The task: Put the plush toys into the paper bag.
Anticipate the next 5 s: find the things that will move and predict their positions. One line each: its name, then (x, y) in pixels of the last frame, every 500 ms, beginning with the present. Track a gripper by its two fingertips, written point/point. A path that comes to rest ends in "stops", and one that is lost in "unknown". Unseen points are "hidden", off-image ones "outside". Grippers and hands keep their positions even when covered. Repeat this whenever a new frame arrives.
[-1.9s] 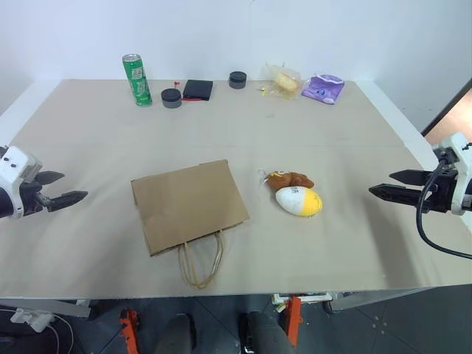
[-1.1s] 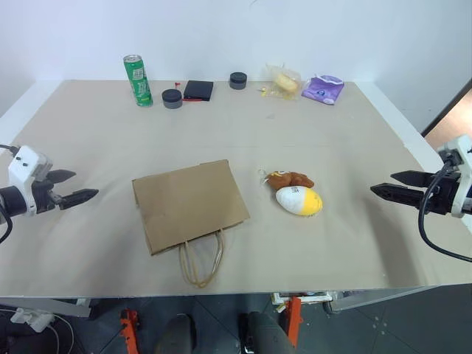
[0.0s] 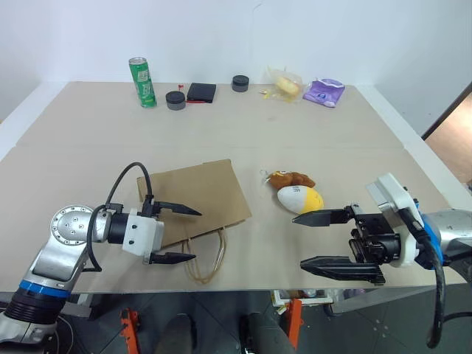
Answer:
brown paper bag: (190, 206) (190, 206) (191, 198) (192, 189) (192, 184) (190, 181) (189, 178) stops
white and yellow egg-shaped plush: (299, 201) (299, 201) (299, 201) (299, 201) (299, 201) (299, 201) (299, 201) (295, 200) (289, 197) (255, 175) (226, 169)
left gripper: (202, 215)/(196, 256) (209, 223)/(201, 262) (213, 203)/(209, 226) (217, 182)/(217, 191) (216, 169)/(217, 172) (211, 158)/(212, 161) (206, 147)/(208, 150) (206, 143)/(207, 146) (208, 141)/(209, 144) stops
right gripper: (292, 221)/(299, 265) (291, 218)/(296, 262) (272, 208)/(274, 235) (253, 198)/(252, 208) (233, 190)/(229, 194) (230, 183)/(221, 191) (226, 176)/(212, 187) (287, 177)/(266, 196) (303, 190)/(290, 200) (269, 172)/(259, 181) (240, 165)/(229, 175)

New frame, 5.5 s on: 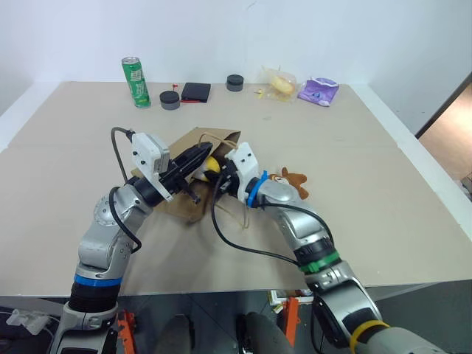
brown paper bag: (190, 175) (188, 175) (189, 173) (188, 173) (186, 176) (185, 176) (184, 177) (187, 174) (216, 176) (220, 177) (221, 177)
white and yellow egg-shaped plush: (202, 169) (199, 171) (197, 170) (196, 169) (192, 168) (190, 167) (190, 168) (191, 168) (225, 163) stops
brown monkey plush: (286, 185) (284, 185) (278, 177) (243, 179) (204, 189) (199, 185) (202, 186) (206, 187) (217, 173) stops
left gripper: (211, 142)/(212, 145) (211, 143)/(212, 146) (211, 142)/(212, 145) (211, 140)/(213, 143) (211, 139)/(212, 142) (211, 139)/(213, 142) (212, 139)/(214, 142) (210, 139)/(212, 142) (201, 131)/(203, 134) (187, 139)/(203, 149) (180, 165)/(200, 181)
right gripper: (215, 161)/(204, 173) (271, 171)/(253, 190) (290, 174)/(277, 187) (252, 178)/(245, 187) (204, 182)/(196, 190) (216, 178)/(205, 201) (237, 208)/(228, 242) (248, 190)/(247, 196) (234, 120)/(232, 126) (249, 124)/(233, 151) (260, 157)/(243, 185)

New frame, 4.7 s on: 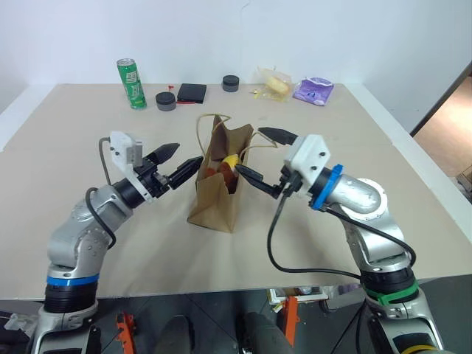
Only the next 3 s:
brown paper bag: (221, 177) (221, 177) (217, 176) (213, 175) (217, 180) (227, 196) (238, 211)
left gripper: (180, 144)/(204, 157) (181, 183)/(197, 202) (194, 190)/(213, 212) (193, 187)/(217, 204) (196, 190)/(218, 202) (201, 201)/(215, 209) (207, 212)/(212, 215)
right gripper: (257, 129)/(235, 166) (263, 181)/(250, 202) (215, 189)/(213, 194) (200, 187)/(198, 191) (216, 181)/(216, 188) (267, 164)/(268, 181) (318, 146)/(321, 175)

